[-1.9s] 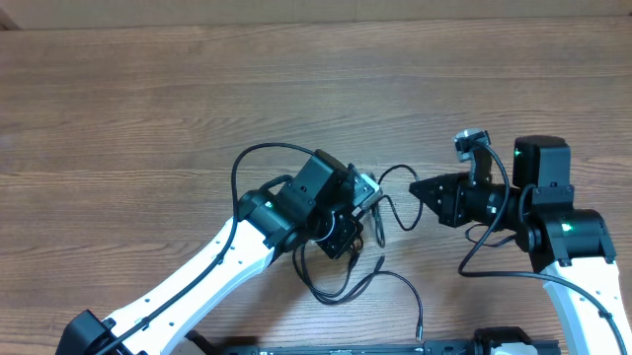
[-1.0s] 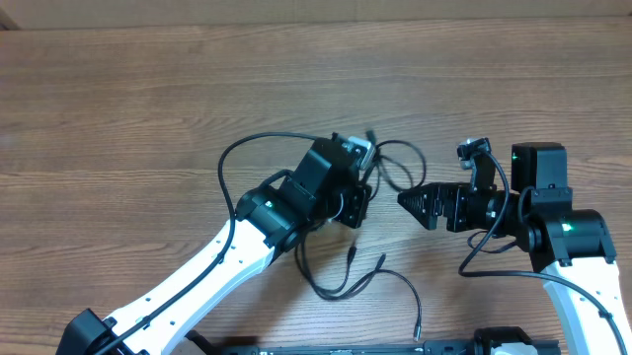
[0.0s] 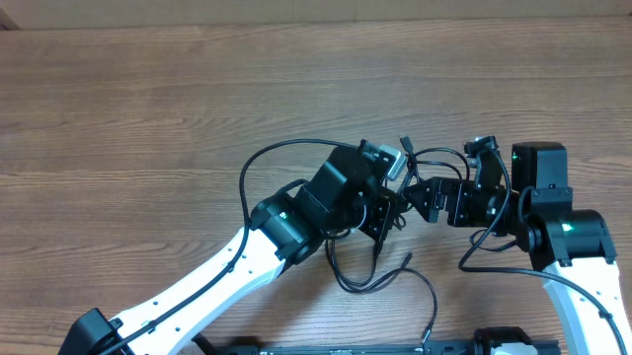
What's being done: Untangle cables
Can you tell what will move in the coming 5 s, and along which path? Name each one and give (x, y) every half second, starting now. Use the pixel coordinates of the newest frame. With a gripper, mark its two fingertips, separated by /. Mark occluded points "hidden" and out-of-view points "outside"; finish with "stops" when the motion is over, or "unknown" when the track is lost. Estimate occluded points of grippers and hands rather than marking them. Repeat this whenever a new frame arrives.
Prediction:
black USB cable: (395, 203) (395, 205) (405, 223) (420, 239) (403, 223) (362, 185) (337, 164) (332, 166) stops
short black USB cable: (371, 241) (371, 241) (377, 256) (390, 268) (391, 256) (348, 217) (321, 195) (318, 197) stops
black cable with silver plugs: (391, 239) (391, 239) (397, 254) (411, 264) (411, 256) (369, 210) (343, 183) (339, 186) stops
robot's left gripper: (406, 204)/(406, 204) (405, 206)/(405, 206) (413, 244)/(413, 244) (425, 251)/(425, 251) (414, 222)/(414, 222) (365, 153)/(365, 153) (316, 140)/(347, 162) (263, 165)/(313, 181) (224, 172)/(276, 171) stops
robot's right gripper: (407, 194)/(446, 194) (418, 192)/(460, 198) (441, 182)/(489, 195) (452, 188)/(501, 204) (450, 196)/(500, 212) (445, 188)/(493, 206) (441, 187)/(487, 204) (439, 186)/(485, 203) (417, 176)/(457, 190) (366, 165)/(398, 171) (347, 165)/(366, 170)

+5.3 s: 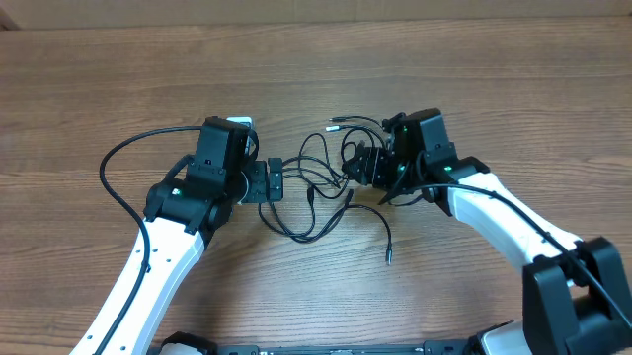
black USB cable: (329, 168) (329, 168) (339, 176) (390, 157) (458, 130) (500, 162) (535, 190) (540, 189) (568, 195) (604, 226) (604, 238)
short black USB cable: (314, 197) (314, 197) (325, 200) (350, 201) (377, 201) (388, 203) (397, 212) (399, 231) stops
black cable with silver plugs: (336, 186) (336, 186) (345, 191) (362, 192) (379, 191) (385, 193) (392, 199) (397, 212) stops
robot's right gripper: (345, 169)/(363, 174) (347, 178)/(347, 178) (359, 182)/(359, 182) (406, 115)/(406, 115) (488, 51)/(488, 51) outside outside (623, 12)/(623, 12) outside outside outside

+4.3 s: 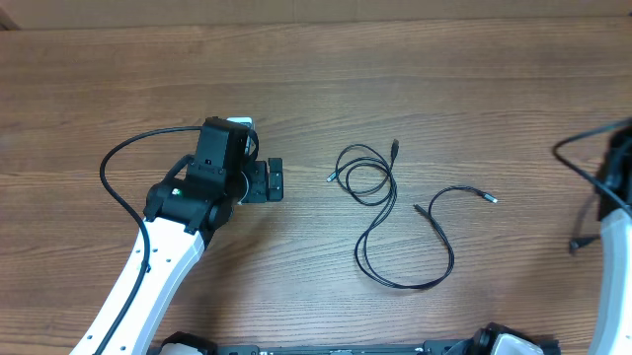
black USB cable: (604, 222) (604, 233) (604, 244) (603, 248) (598, 248) stops
robot's right gripper: outside outside outside outside (617, 177)/(620, 224) (601, 166)/(598, 211) (608, 136)/(614, 180) (477, 137)/(509, 165) (410, 161)/(451, 167) (377, 174)/(404, 171) (372, 180)/(393, 177)

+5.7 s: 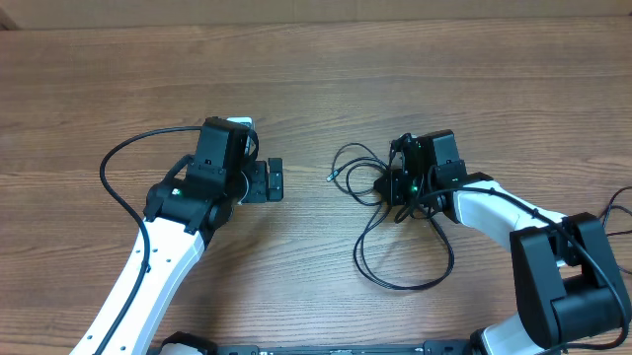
short black USB cable: (397, 232) (390, 190) (378, 112) (387, 73) (396, 75) (403, 86) (387, 100) (357, 121) (359, 145) (327, 183) (299, 241)
black cable with silver plugs: (395, 212) (391, 197) (386, 167) (382, 131) (390, 130) (393, 137) (396, 140) (391, 148) (385, 160) (368, 182) (354, 216)
robot's left gripper: (227, 172)/(277, 172) (227, 172)/(277, 172) (227, 172)/(277, 172) (227, 172)/(277, 172) (227, 172)/(277, 172) (227, 170)/(278, 170) (258, 164)/(304, 164) (285, 174)/(325, 177) (264, 164)/(300, 163) (262, 159)/(294, 157) (282, 157)/(305, 159)
robot's right gripper: (378, 185)/(382, 185) (381, 178)/(381, 178) (389, 58)/(389, 58) outside outside (438, 13)/(438, 13) (400, 51)/(400, 51) (378, 77)/(378, 77) (382, 117)/(382, 117) (339, 161)/(339, 161) (300, 225)/(300, 225)

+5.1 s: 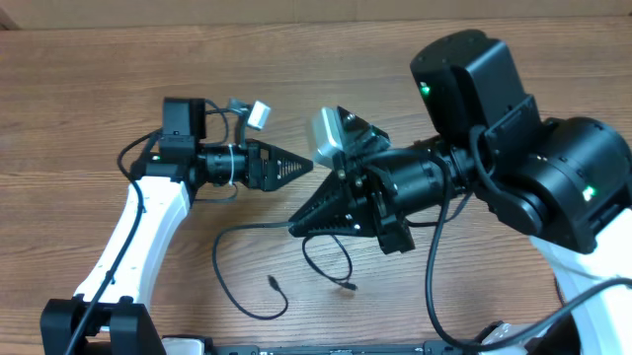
short black USB cable: (291, 256) (288, 237) (278, 244) (286, 220) (321, 183) (419, 159) (518, 135) (581, 129) (586, 142) (584, 134) (583, 128)
black cable with silver plugs: (351, 225) (331, 217) (325, 217) (313, 215) (304, 206) (305, 202) (306, 198) (306, 195) (308, 196) (310, 197) (314, 202)
robot's left gripper: (293, 158)/(311, 165) (332, 180)/(348, 195) (335, 191)/(335, 191) (295, 178)/(295, 178) (245, 167)/(245, 166) (232, 167)/(232, 167) (233, 167)/(233, 167) (233, 167)/(233, 167) (237, 161)/(237, 161) (245, 162)/(245, 161) (249, 173)/(249, 173)
robot's right gripper: (296, 226)/(296, 226) (283, 215)/(283, 215) (281, 213)/(281, 213) (290, 187)/(290, 187) (385, 102)/(385, 102) (554, 34)/(554, 34) outside outside outside outside (627, 70)/outside

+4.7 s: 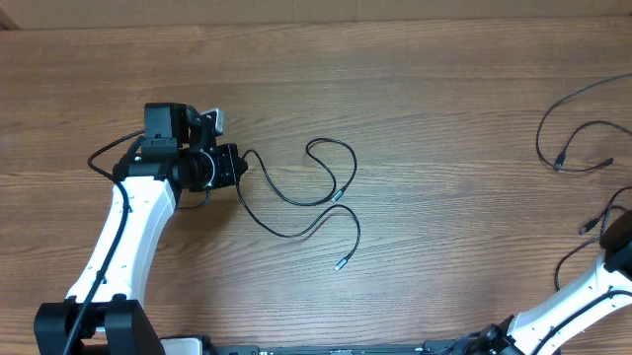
black cable with silver plugs: (310, 198) (316, 205) (331, 213) (321, 212) (316, 210) (316, 210) (316, 210) (316, 210) (316, 210) (317, 209) (320, 206)
robot's left gripper: (245, 167)/(245, 167) (257, 172)/(257, 172) (291, 172)/(291, 172) (255, 162)/(295, 173) (190, 179)/(236, 171) (168, 177)/(213, 165) (156, 169)/(200, 163) (137, 171)/(186, 163) stops
robot's right gripper: outside (591, 69)/(616, 103) (431, 80)/(462, 82) (358, 118)/(387, 109) (322, 143)/(355, 129) (282, 175)/(314, 156) (245, 237)/(276, 209) (251, 221)/(271, 204) (252, 224)/(268, 212) (254, 221)/(261, 216) (276, 196)/(276, 195)

